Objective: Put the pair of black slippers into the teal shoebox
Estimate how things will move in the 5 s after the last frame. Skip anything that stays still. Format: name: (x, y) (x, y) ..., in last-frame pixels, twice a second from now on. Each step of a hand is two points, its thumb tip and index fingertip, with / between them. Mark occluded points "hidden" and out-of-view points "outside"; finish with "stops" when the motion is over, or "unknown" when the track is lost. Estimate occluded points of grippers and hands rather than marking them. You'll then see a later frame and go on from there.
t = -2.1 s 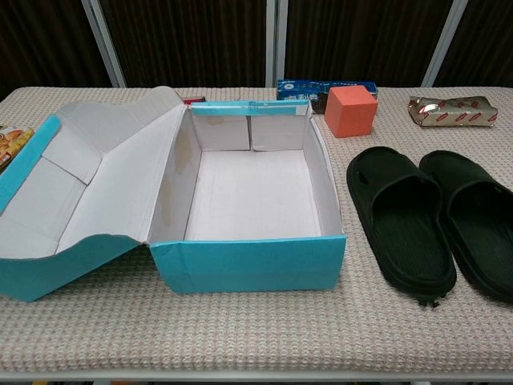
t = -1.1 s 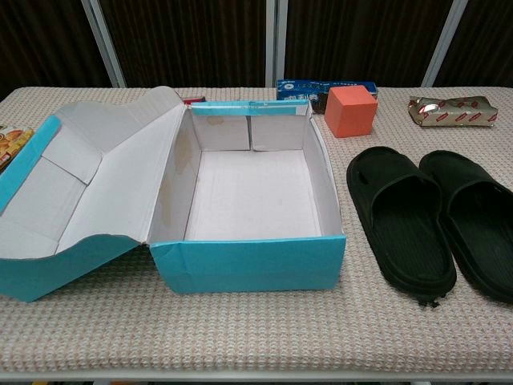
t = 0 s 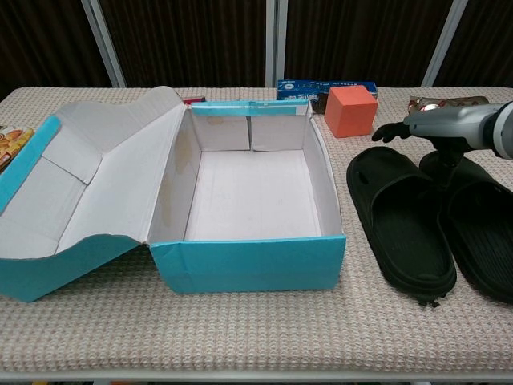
black slipper with frayed heel: (402, 221) (401, 221) (399, 221) (399, 222) (403, 222) (408, 208) (417, 151) (398, 90) (349, 55) (272, 82) (212, 118)
five-fingered robot hand: (437, 191)/(372, 139) (398, 192)/(356, 137) (396, 190)/(357, 138) (399, 188)/(363, 147) (404, 181)/(370, 157) (412, 166)/(378, 143) (433, 98)/(398, 73) (422, 44)/(391, 19) (377, 28)/(354, 3) (301, 58)/(283, 19) (242, 97)/(215, 41)

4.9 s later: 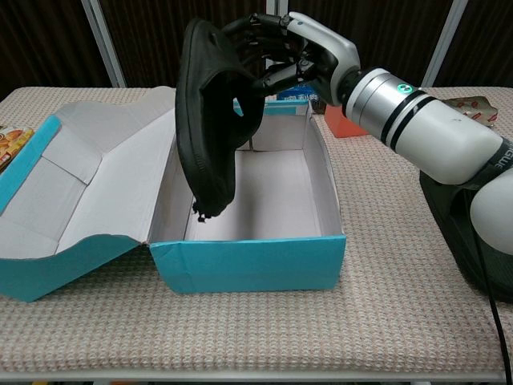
black slipper with frayed heel: (215, 113) (202, 139) (196, 153) (199, 159) (202, 165) (204, 175) (208, 186) stops
five-fingered robot hand: (244, 91)/(218, 35) (232, 117)/(204, 65) (226, 133)/(197, 82) (228, 145)/(199, 96) (230, 154)/(201, 107) (232, 161)/(200, 116) (236, 169)/(202, 127) (228, 172)/(202, 107) (267, 129)/(232, 55) (406, 112)/(366, 46) (496, 161)/(444, 112)

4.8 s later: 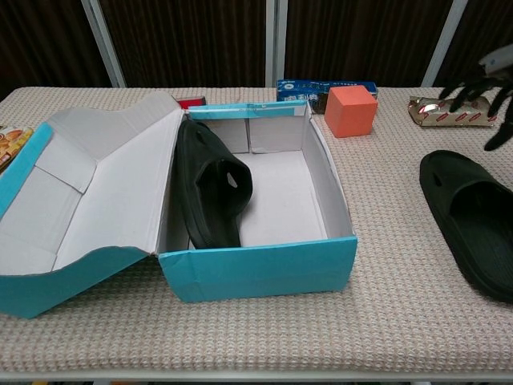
black slipper: (479, 225) (479, 225) (479, 225) (479, 225) (479, 227) (470, 185) (439, 77) (354, 77) (306, 114) (291, 146) (287, 163)
five-fingered robot hand: (485, 148)/(439, 98) (511, 180)/(451, 134) (503, 194)/(439, 149) (498, 195)/(438, 156) (489, 190)/(438, 160) (485, 146)/(438, 113) (467, 37)/(427, 20) (384, 42)/(361, 10) (331, 81)/(297, 34) (317, 117)/(276, 69) (309, 138)/(266, 95)

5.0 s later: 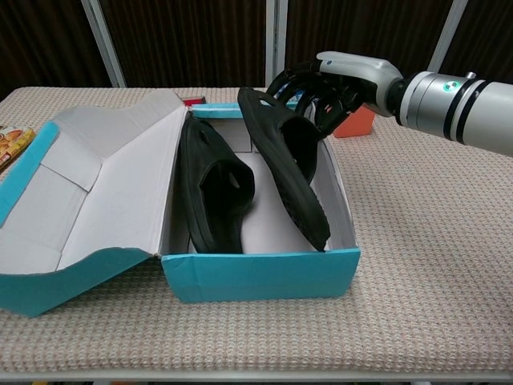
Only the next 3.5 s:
black slipper with frayed heel: (214, 188) (216, 188) (222, 192) (237, 202) stops
black slipper: (287, 163) (290, 164) (298, 172) (306, 197) stops
teal shoebox: (180, 202) (182, 202) (186, 205) (201, 215) stops
five-fingered robot hand: (309, 138)/(266, 95) (307, 139)/(264, 97) (309, 142)/(265, 107) (312, 160)/(267, 104) (306, 134)/(263, 51) (294, 166)/(254, 95) (312, 122)/(265, 30) outside

